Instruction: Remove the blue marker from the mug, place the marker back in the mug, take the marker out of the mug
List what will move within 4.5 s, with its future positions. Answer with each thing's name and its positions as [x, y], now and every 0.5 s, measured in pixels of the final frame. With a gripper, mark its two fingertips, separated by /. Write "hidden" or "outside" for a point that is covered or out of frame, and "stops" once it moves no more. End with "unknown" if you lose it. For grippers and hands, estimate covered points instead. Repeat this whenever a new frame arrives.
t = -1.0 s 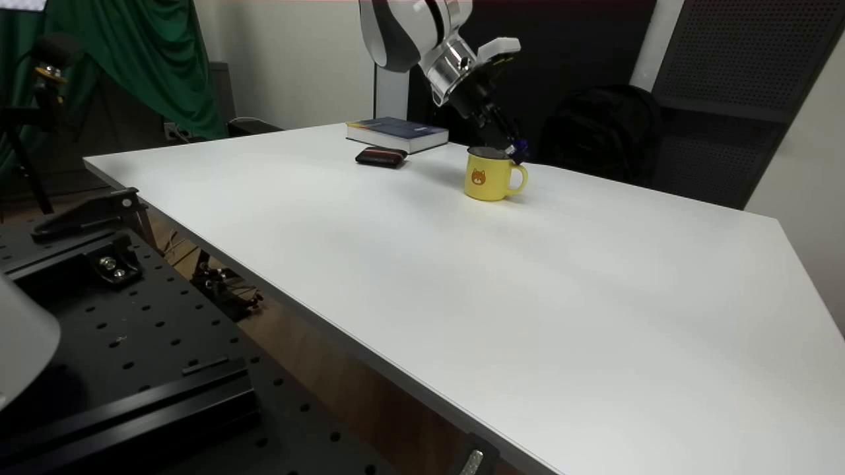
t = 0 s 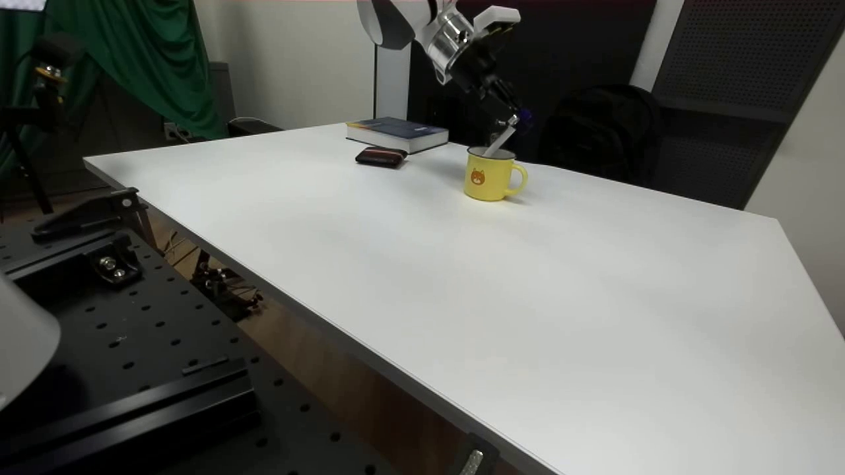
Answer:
white marker with blue cap: [503, 139] [498, 110] [473, 119] [445, 139] [425, 155] [422, 165] [422, 173] stops
gripper: [527, 129]/[525, 132] [522, 97]/[520, 99] [491, 112]/[489, 114] [465, 138]/[463, 140] [443, 160]/[441, 162] [441, 166]/[436, 170] [442, 157]/[434, 166] [435, 146]/[428, 155] [408, 138]/[413, 145] [384, 136]/[400, 141]

